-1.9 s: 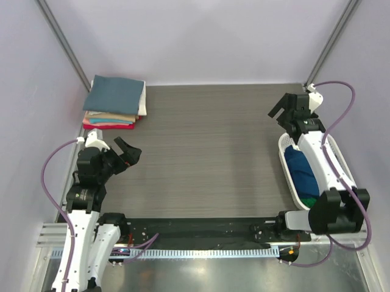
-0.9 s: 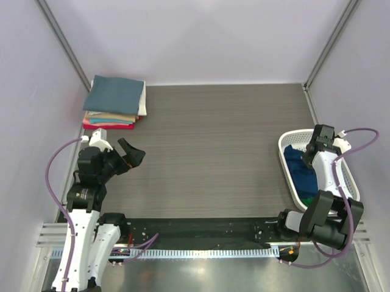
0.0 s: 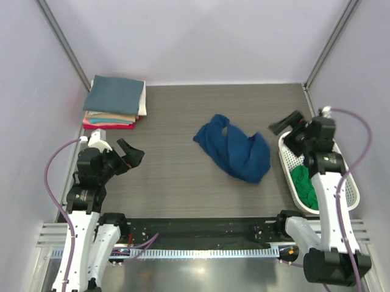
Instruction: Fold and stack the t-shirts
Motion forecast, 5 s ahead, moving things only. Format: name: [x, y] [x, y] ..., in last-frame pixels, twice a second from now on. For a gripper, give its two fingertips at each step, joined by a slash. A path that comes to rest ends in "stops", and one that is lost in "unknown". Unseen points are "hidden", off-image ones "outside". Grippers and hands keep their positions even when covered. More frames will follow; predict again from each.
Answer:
dark blue t-shirt: [235, 150] [235, 156] [235, 156] [235, 156] [232, 151] [224, 158] stops
robot's left gripper: [127, 159]/[143, 151] [129, 159]/[145, 151] [131, 159]/[147, 151] [131, 159]/[147, 151] [131, 159]/[147, 151] [130, 159]/[146, 150] [129, 159]/[146, 150] [129, 158]/[146, 150] [142, 146]/[160, 139] [196, 101]/[213, 100] [211, 114]/[226, 116]
robot's right gripper: [270, 127]/[284, 141] [237, 153]/[253, 160] [229, 159]/[246, 161] [237, 145]/[248, 147] [228, 132]/[228, 132] [223, 170]/[244, 166] [206, 194]/[224, 188] [221, 204]/[236, 201] [227, 198]/[227, 198] [232, 188]/[232, 189] [235, 191]/[235, 191]

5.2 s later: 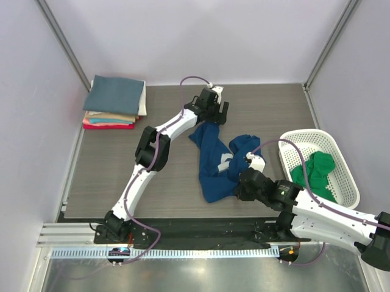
dark blue t-shirt: [224, 158] [218, 145] [194, 103] [190, 133] [199, 156] [216, 174] stops
robot's left gripper: [213, 116]/[227, 120] [208, 107]/[208, 107] [111, 57]/[111, 57] [67, 96]/[67, 96] [122, 86]/[128, 85] [121, 128]/[143, 122] [150, 159]/[168, 155] [136, 160]/[156, 157] [131, 162]/[152, 160] stops
robot's right gripper: [235, 192]/[235, 192] [231, 164]/[232, 164] [271, 74]/[271, 74] [331, 85]/[331, 85] [265, 64]/[276, 65] [244, 114]/[265, 116] [236, 123]/[253, 125] [231, 112]/[246, 115] [237, 116]/[237, 116] [230, 117]/[238, 118] [232, 124]/[236, 124]

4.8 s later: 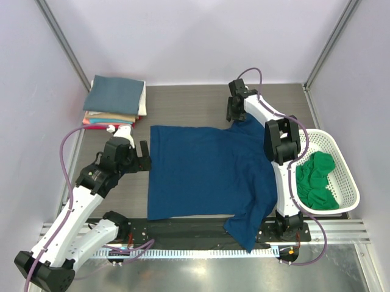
robot's right gripper: [230, 120]/[237, 121] [228, 125]/[228, 125] [213, 131]/[231, 126] [227, 115]/[241, 116] [216, 118]/[225, 119] [219, 119]/[219, 119] [195, 112]/[205, 112] [214, 119]/[220, 119] [214, 120]/[214, 120] [192, 118]/[204, 117] [220, 117]/[233, 118]

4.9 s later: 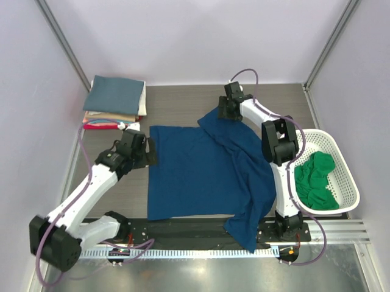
dark blue t-shirt: [212, 172] [211, 169] [212, 159] [210, 145] [208, 140] [208, 140] [208, 140] [208, 140] [208, 140] [208, 137] [207, 134]
robot's left gripper: [135, 162]/[156, 159] [149, 139]/[162, 133] [162, 123]/[162, 123] [144, 97]/[154, 93] [142, 118]/[158, 112] [132, 175]/[145, 166] [133, 176]/[145, 165] [133, 178]/[145, 168] [137, 170]/[143, 165] [135, 162]/[135, 162] [135, 157]/[135, 157]
robot's right gripper: [219, 118]/[232, 119] [219, 110]/[231, 111] [236, 95]/[247, 100] [244, 83]/[255, 92] [244, 85]/[259, 95] [238, 176]/[256, 183] [230, 203]/[246, 207] [241, 208]/[241, 208] [243, 203]/[243, 203] [260, 188]/[260, 188] [256, 168]/[256, 168]

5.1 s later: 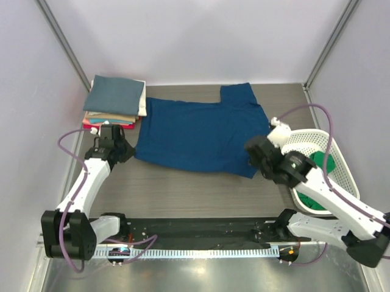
dark blue t-shirt: [207, 133] [208, 129] [208, 125] [208, 125] [208, 125] [208, 125] [208, 125] [207, 124] [207, 126] [206, 146] [206, 153]
robot's left gripper: [135, 152]/[135, 152] [138, 141]/[138, 141] [140, 133]/[140, 133] [130, 142]/[144, 131] [134, 159]/[145, 148] [136, 153]/[146, 142] [140, 149]/[146, 142] [144, 146]/[144, 146] [135, 143]/[135, 143] [134, 169]/[134, 169] [125, 169]/[134, 158]
robot's right gripper: [256, 155]/[256, 155] [256, 131]/[256, 131] [254, 110]/[254, 110] [251, 118]/[269, 122] [251, 153]/[266, 160] [257, 147]/[268, 153] [261, 146]/[271, 152] [265, 143]/[265, 143] [271, 140]/[271, 140] [274, 163]/[274, 164] [263, 155]/[276, 166]

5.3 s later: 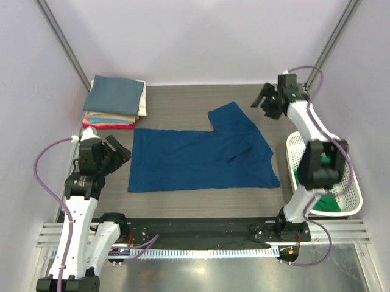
dark blue t-shirt: [205, 157] [205, 157] [205, 157] [205, 157] [205, 157] [205, 157] [204, 157] [203, 160] [203, 163] stops
robot's left gripper: [117, 161]/[130, 151] [121, 164]/[134, 156] [122, 164]/[135, 156] [128, 144]/[138, 137] [132, 135]/[140, 129] [139, 130]/[139, 130] [140, 120]/[140, 120] [138, 134]/[138, 134] [135, 140]/[135, 140] [130, 141]/[130, 141] [118, 149]/[128, 142]
robot's right gripper: [252, 106]/[265, 114] [231, 95]/[243, 98] [230, 101]/[235, 101] [232, 102]/[232, 102] [230, 103]/[230, 103] [230, 103]/[230, 103] [233, 113]/[233, 113] [241, 132]/[241, 132] [250, 146]/[250, 146] [259, 152]/[259, 152] [259, 159]/[271, 166]

